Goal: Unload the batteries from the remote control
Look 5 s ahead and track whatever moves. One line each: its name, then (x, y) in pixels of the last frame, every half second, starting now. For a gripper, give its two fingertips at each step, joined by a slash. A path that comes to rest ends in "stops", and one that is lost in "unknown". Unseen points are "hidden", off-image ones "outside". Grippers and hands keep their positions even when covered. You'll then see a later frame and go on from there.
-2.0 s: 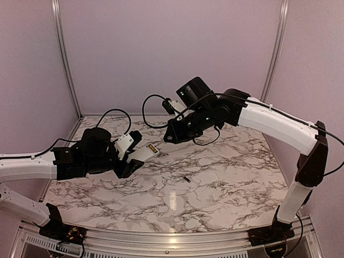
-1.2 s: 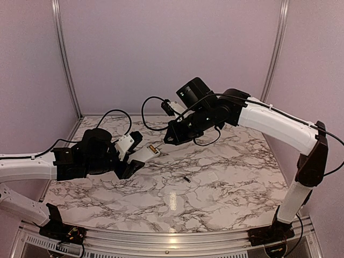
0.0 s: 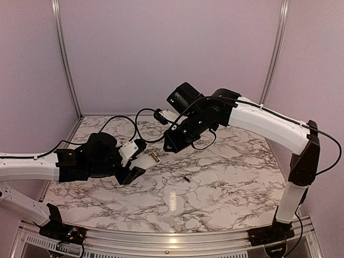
white remote control: (144, 163) (144, 166) (140, 167) (137, 168) (134, 176) (143, 183) (147, 188) (147, 185) (147, 188) (151, 189) (155, 191)
gold and black battery: (154, 157) (154, 161) (152, 164) (149, 166) (147, 174) (156, 181) (160, 186) (159, 181) (159, 183) (160, 184) (157, 182)
small clear-handled screwdriver: (166, 149) (165, 153) (161, 156) (161, 156) (170, 154) (173, 156) (172, 164) (174, 166) (177, 169) (180, 168) (184, 167)
robot's left gripper: (136, 160)/(145, 171) (136, 162)/(144, 174) (134, 162)/(139, 175) (137, 158)/(143, 172) (131, 171)/(137, 184) (141, 178)/(147, 190) (146, 183)/(152, 194) (141, 180)/(152, 191) (137, 183)/(149, 197) (147, 185)/(156, 196) (141, 194)/(152, 202)
robot's right gripper: (165, 150)/(167, 149) (165, 153)/(166, 152) (161, 156)/(162, 155) (158, 156)/(160, 155) (174, 151)/(176, 151) (173, 154)/(175, 153) (171, 165)/(173, 164) (174, 167)/(176, 166) (177, 168)/(179, 168) (180, 167)/(182, 167) (183, 165)/(185, 164)

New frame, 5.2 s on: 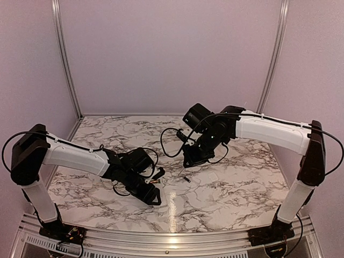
white remote control: (156, 191) (161, 190) (164, 189) (164, 189) (164, 189) (164, 189) (165, 189) (167, 179) (171, 168) (173, 161) (174, 156)
gold and black battery: (155, 182) hidden hidden (152, 185) (152, 185) (152, 186) (153, 186) (154, 181) (157, 170) (158, 164) (159, 160)
small clear-handled screwdriver: (185, 167) (193, 163) (200, 163) (207, 166) (212, 168) (211, 168) (210, 168) (192, 162) (177, 159) (172, 156) (173, 153)
robot's left gripper: (149, 198)/(160, 204) (167, 192)/(178, 196) (155, 173)/(156, 195) (158, 172)/(151, 192) (158, 176)/(150, 193) (156, 181)/(150, 194) (156, 182)/(152, 193) (154, 177)/(154, 189) (157, 164)/(159, 175) (159, 161)/(162, 174) (159, 154)/(163, 167)
robot's right gripper: (185, 166)/(187, 165) (194, 162)/(196, 161) (198, 162)/(201, 161) (209, 164)/(211, 164) (212, 166)/(215, 166) (212, 167)/(215, 166) (209, 166)/(211, 165) (193, 160)/(195, 160) (175, 159)/(177, 159) (170, 156)/(172, 156) (174, 150)/(175, 151)

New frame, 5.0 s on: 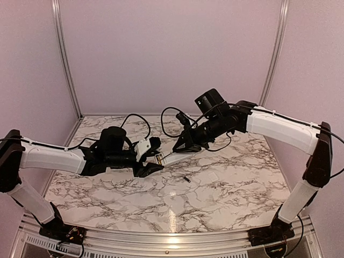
white remote control: (174, 156) (171, 154) (170, 153) (170, 152) (171, 152) (172, 151) (173, 149) (174, 146) (175, 144) stops
gold and black battery: (159, 160) (156, 156) (155, 155) (154, 155) (155, 156) (156, 155) (157, 153) (158, 151) (158, 149) (159, 148) (156, 149)
small clear-handled screwdriver: (173, 153) (171, 151) (170, 150) (170, 146) (169, 143) (169, 145) (172, 144) (173, 142) (174, 141) stops
robot's left gripper: (159, 154)/(163, 167) (157, 151)/(161, 164) (155, 150)/(159, 163) (154, 149)/(159, 163) (155, 149)/(160, 163) (156, 151)/(161, 164) (157, 146)/(163, 159) (158, 144)/(163, 157) (158, 143)/(164, 157) (159, 142)/(164, 156) (161, 144)/(167, 157)
robot's right gripper: (174, 150)/(175, 151) (173, 148)/(174, 148) (172, 149)/(173, 149) (171, 143)/(172, 143) (170, 142)/(172, 142) (171, 145)/(172, 146) (173, 142)/(174, 143) (174, 140)/(175, 141) (175, 139)/(177, 140) stops

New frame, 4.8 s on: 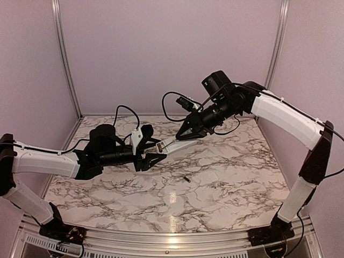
white remote control: (176, 144) (178, 146) (179, 145) (168, 137) (131, 141) (120, 155) (119, 167) stops
gold and black battery: (160, 148) (152, 157) (147, 198) (147, 207) stops
small clear-handled screwdriver: (175, 140) (172, 136) (173, 136) (178, 122) (199, 125) (211, 140) (211, 151) (206, 154) (196, 156) (184, 160) (181, 169)
robot's left gripper: (161, 143)/(166, 156) (163, 146)/(168, 159) (163, 145)/(169, 158) (152, 140)/(161, 151) (120, 146)/(132, 149) (111, 161)/(123, 161) (110, 173)/(122, 173) (107, 173)/(126, 173) (103, 161)/(123, 160) (93, 152)/(112, 151) (92, 152)/(111, 152)
robot's right gripper: (176, 138)/(178, 139) (173, 134)/(175, 134) (174, 133)/(175, 134) (179, 119)/(181, 120) (198, 119)/(201, 120) (208, 139)/(210, 139) (209, 149)/(211, 149) (205, 152)/(207, 152) (192, 154)/(193, 155) (182, 160)/(184, 161) (182, 166)/(189, 168)

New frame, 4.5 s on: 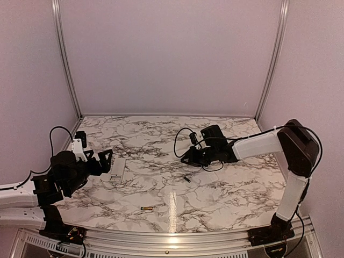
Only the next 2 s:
black battery: (187, 179) (183, 183) (179, 188) stops
small clear-handled screwdriver: (183, 161) (181, 169) (179, 178) stops
robot's left gripper: (92, 152)/(112, 151) (92, 152)/(111, 152) (92, 149)/(112, 150) (78, 114)/(102, 117) (56, 110)/(79, 109)
robot's right gripper: (182, 160)/(184, 161) (182, 166)/(189, 168) (178, 153)/(187, 154) (183, 107)/(202, 104) (230, 99)/(251, 101)

